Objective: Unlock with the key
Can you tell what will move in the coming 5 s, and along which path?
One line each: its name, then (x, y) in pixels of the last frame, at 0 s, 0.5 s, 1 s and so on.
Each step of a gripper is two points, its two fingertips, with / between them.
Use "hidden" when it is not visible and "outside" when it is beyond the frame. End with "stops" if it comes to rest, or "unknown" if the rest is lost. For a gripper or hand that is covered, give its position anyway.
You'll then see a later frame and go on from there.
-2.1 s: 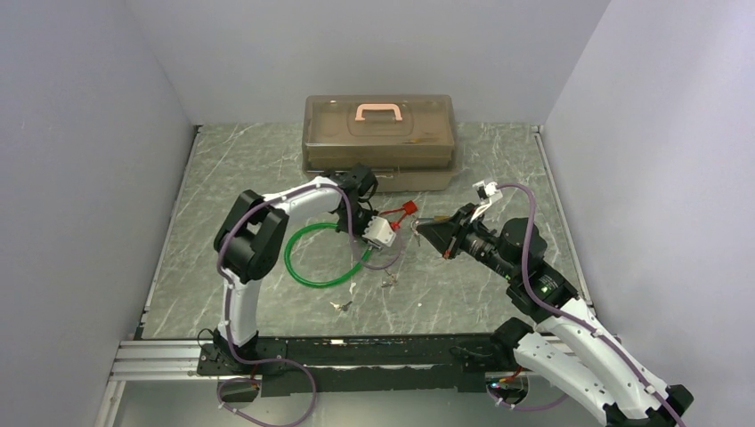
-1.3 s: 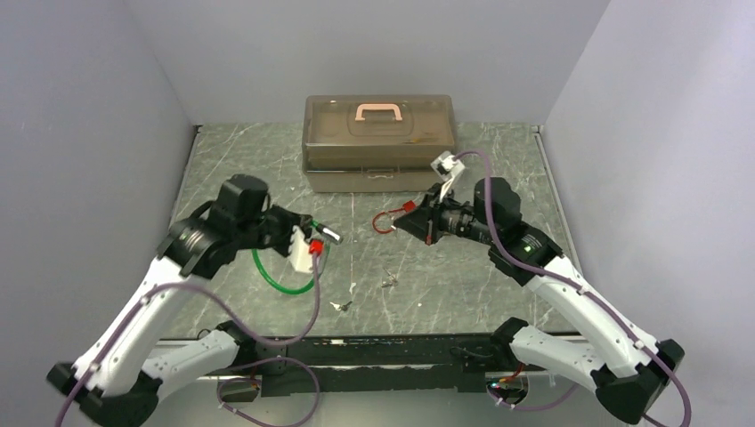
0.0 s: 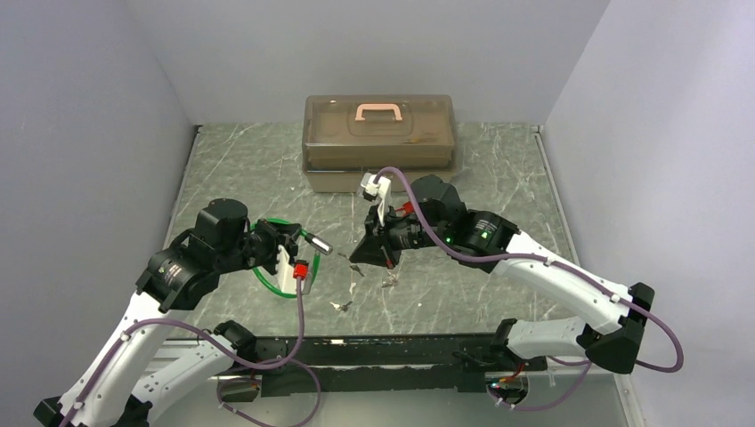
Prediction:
small silver keys on a ring: (350, 263) (344, 264) (344, 265) (343, 265) (342, 264) (343, 261) (344, 263) (341, 265) (340, 265) stops
robot's right gripper: (351, 258)/(351, 258) (345, 259)/(345, 258) (344, 259)/(344, 259) (344, 259)/(344, 258) (341, 257)/(341, 256) (345, 255)/(345, 255) (345, 258)/(345, 258) (342, 260)/(342, 260) (340, 260)/(340, 260) (338, 258)/(338, 257) (334, 256)/(334, 255)

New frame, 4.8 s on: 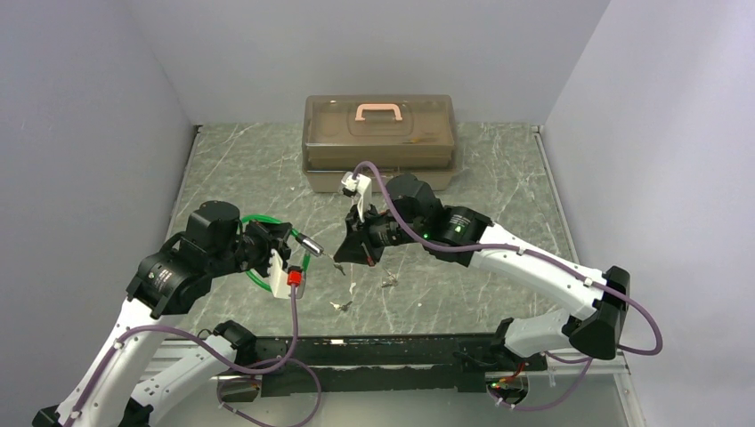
green cable lock: (280, 254) (277, 254) (276, 253) (277, 253) (284, 255) (292, 263) (300, 276) (310, 269) (312, 266) stops
small silver keys on a ring: (336, 264) (331, 266) (329, 262) (329, 257) (338, 248) (362, 240) (361, 236) (351, 233) (344, 226) (341, 221) (337, 219)
robot's left gripper: (291, 230)/(291, 230) (289, 231)/(289, 231) (284, 227)/(284, 227) (287, 237)/(287, 237) (291, 224)/(291, 224) (299, 243)/(299, 243) (304, 239)/(304, 239) (306, 230)/(306, 230) (303, 227)/(303, 227) stops
robot's right gripper: (335, 256)/(335, 256) (330, 258)/(330, 257) (329, 251)/(329, 251) (320, 246)/(320, 246) (337, 242)/(337, 242) (363, 230)/(363, 230) (364, 223)/(364, 223) (349, 218)/(350, 218) (344, 210)/(345, 210) (341, 202)/(342, 202) (338, 202)/(339, 202)

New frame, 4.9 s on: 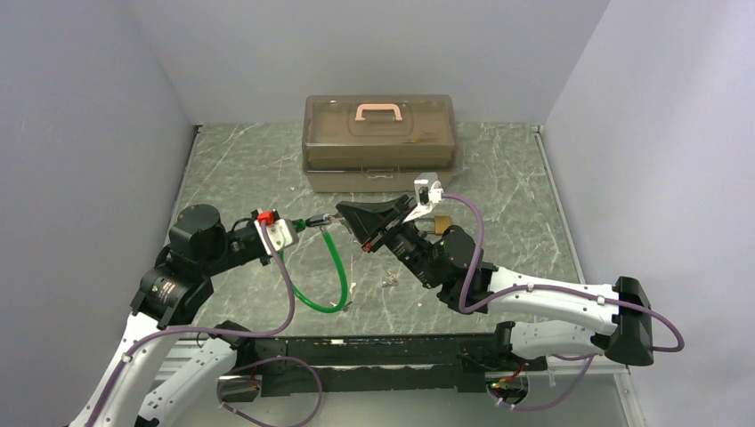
green cable lock: (313, 263) (313, 262) (310, 260) (306, 260) (307, 255) (309, 249) (308, 247) (319, 256) (321, 264) (315, 269) (310, 270)
small silver keys on a ring: (337, 219) (336, 217) (332, 216) (329, 217) (329, 213) (330, 207) (327, 206) (327, 225) (328, 239) (330, 246) (330, 240)
robot's left gripper: (304, 225)/(304, 225) (303, 223)/(303, 223) (301, 222)/(301, 222) (299, 220)/(299, 220) (298, 215)/(298, 215) (297, 210)/(297, 210) (296, 207)/(296, 207) (300, 220)/(302, 224) (314, 229)/(317, 268) (317, 244)/(317, 258) (314, 249)/(314, 255)
robot's right gripper: (338, 203)/(339, 203) (338, 200)/(338, 200) (332, 201)/(332, 201) (326, 204)/(327, 204) (316, 228)/(331, 216) (338, 228)/(356, 206) (317, 255)/(331, 235) (322, 243)/(323, 240) (326, 261)/(327, 258) (323, 264)/(324, 261) (329, 268)/(336, 246)

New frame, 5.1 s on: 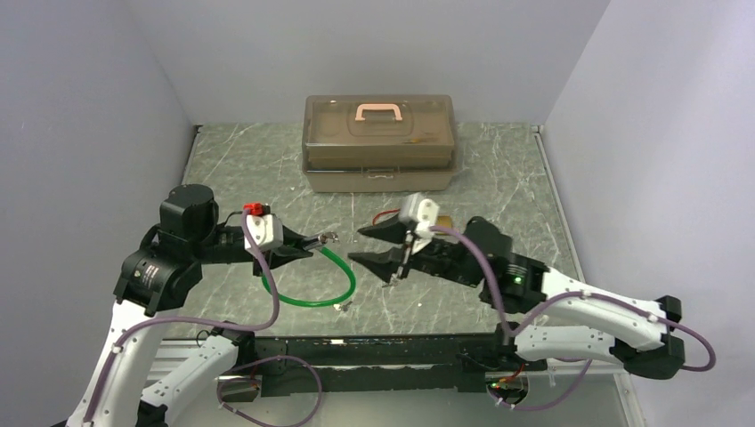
green cable lock: (308, 270) (295, 253) (287, 274) (289, 277) (292, 279) stops
small silver keys on a ring: (330, 238) (333, 215) (327, 233) (328, 236) (329, 238) (329, 246) (328, 252) (329, 250) stops
robot's left gripper: (313, 245)/(313, 251) (306, 225)/(308, 230) (299, 245)/(300, 250) (300, 244)/(301, 249) (300, 251)/(301, 256) (304, 258)/(304, 263) (302, 262)/(303, 267) (304, 257)/(305, 263) stops
robot's right gripper: (348, 252)/(357, 230) (349, 223)/(354, 214) (353, 209)/(353, 208) (330, 219)/(330, 218) (321, 221)/(321, 220) (377, 183)/(390, 169) (350, 235)/(350, 215) (339, 250)/(336, 235) (329, 249)/(329, 247) (329, 244)/(328, 241) (332, 240)/(332, 231)

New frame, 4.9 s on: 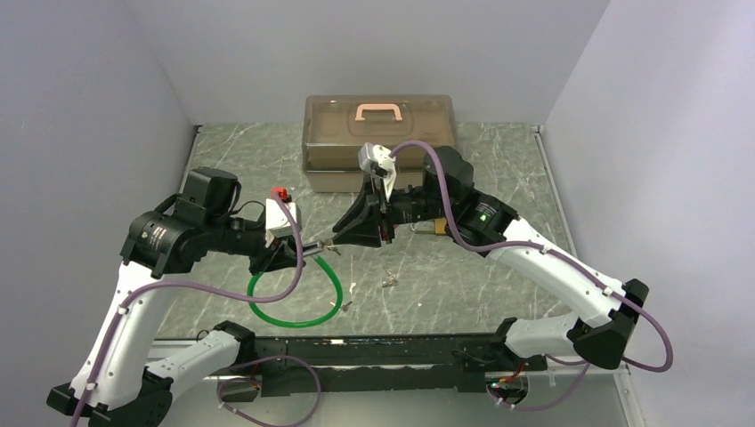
green cable lock: (295, 284) (297, 283) (295, 285) (288, 292) (280, 289) (285, 265) (284, 265) (284, 266) (279, 265) (262, 243) (261, 222)
small silver keys on a ring: (332, 247) (332, 247) (330, 248) (323, 252) (318, 251) (323, 235) (322, 238) (321, 236) (321, 237) (317, 229) (315, 212)
robot's left gripper: (305, 256)/(306, 262) (306, 256)/(306, 262) (305, 257)/(305, 262) (299, 263)/(300, 268) (292, 262)/(292, 267) (297, 241)/(298, 247) (297, 242)/(297, 248) (297, 242)/(297, 248) (296, 243)/(297, 249) (285, 223)/(285, 229) (277, 200)/(278, 207)
robot's right gripper: (333, 240)/(332, 231) (329, 238)/(329, 238) (326, 239)/(326, 239) (320, 244)/(320, 243) (314, 244)/(314, 243) (324, 253)/(325, 246) (326, 232)/(330, 214) (322, 231)/(322, 227) (319, 231)/(319, 231) (314, 219)/(314, 219) (308, 203)/(308, 203)

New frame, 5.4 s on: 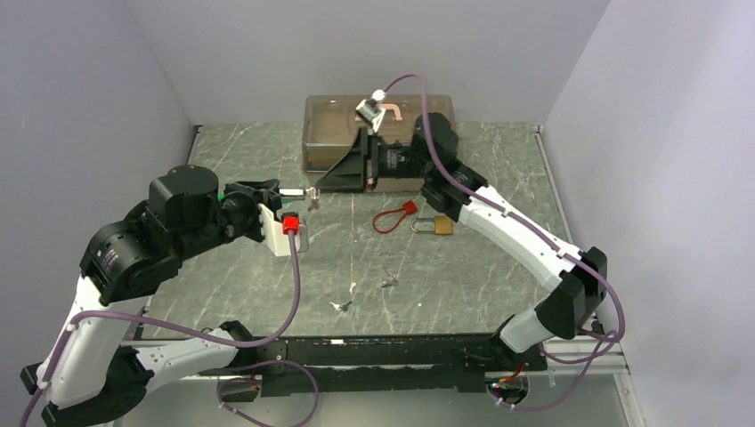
green cable lock: (260, 203) (260, 196) (280, 205) (284, 209) (284, 203) (282, 217) (276, 236) (273, 247) (272, 253) stops
small silver keys on a ring: (314, 197) (306, 184) (301, 190) (307, 178) (287, 152) (276, 164) (257, 185) (255, 193) (260, 202) (260, 205) (260, 209)
robot's left gripper: (279, 186)/(279, 193) (272, 177)/(273, 184) (276, 182)/(279, 190) (279, 183)/(282, 191) (252, 154)/(258, 161) (249, 177)/(254, 181) (240, 209)/(245, 212) (239, 213)/(243, 215) (241, 220)/(251, 225) (240, 200)/(264, 214) (254, 227)/(275, 250)
robot's right gripper: (316, 182)/(318, 185) (352, 164)/(356, 153) (322, 217)/(328, 181) (312, 205)/(312, 203) (331, 208)/(332, 205) (320, 212)/(322, 211) (316, 232)/(317, 231) (309, 242)/(312, 241) (307, 249)/(317, 246) (322, 256)/(342, 245) (337, 296)/(349, 279)

